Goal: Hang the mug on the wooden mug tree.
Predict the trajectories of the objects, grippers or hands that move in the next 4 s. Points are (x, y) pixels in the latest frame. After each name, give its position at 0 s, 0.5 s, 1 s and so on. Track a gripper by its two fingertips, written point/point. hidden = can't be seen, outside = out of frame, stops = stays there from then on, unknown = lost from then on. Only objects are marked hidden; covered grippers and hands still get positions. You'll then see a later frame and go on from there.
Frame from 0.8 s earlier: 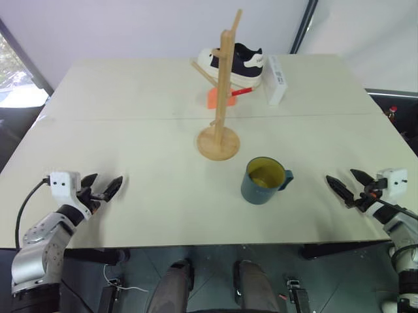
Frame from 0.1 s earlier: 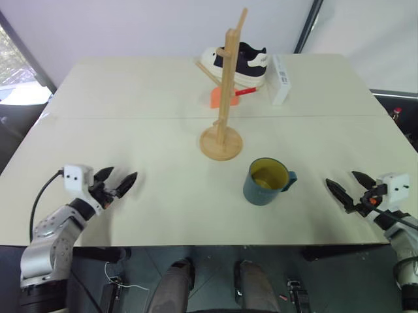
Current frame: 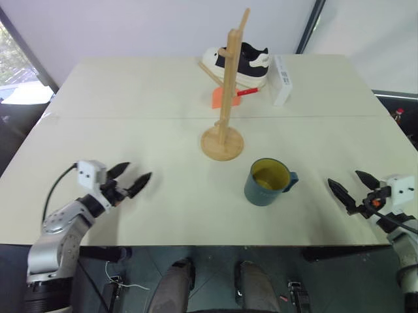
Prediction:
teal mug with yellow interior: (267, 181) (267, 181) (267, 181) (269, 181) (273, 181) (263, 145) (254, 118) (243, 114) (231, 115)
left gripper: (130, 162)/(152, 172) (206, 178)/(217, 207) (210, 180)/(222, 211) (212, 180)/(223, 212) (211, 179)/(222, 210) (181, 151)/(196, 177) (178, 139)/(194, 165) (180, 136)/(196, 163) (180, 135)/(197, 161)
right gripper: (328, 179)/(355, 171) (293, 201)/(321, 193) (284, 192)/(310, 182) (284, 184)/(300, 175) (288, 181)/(293, 175) (278, 132)/(281, 123) (267, 102)/(269, 92) (255, 99)/(256, 89) (243, 101)/(243, 90)

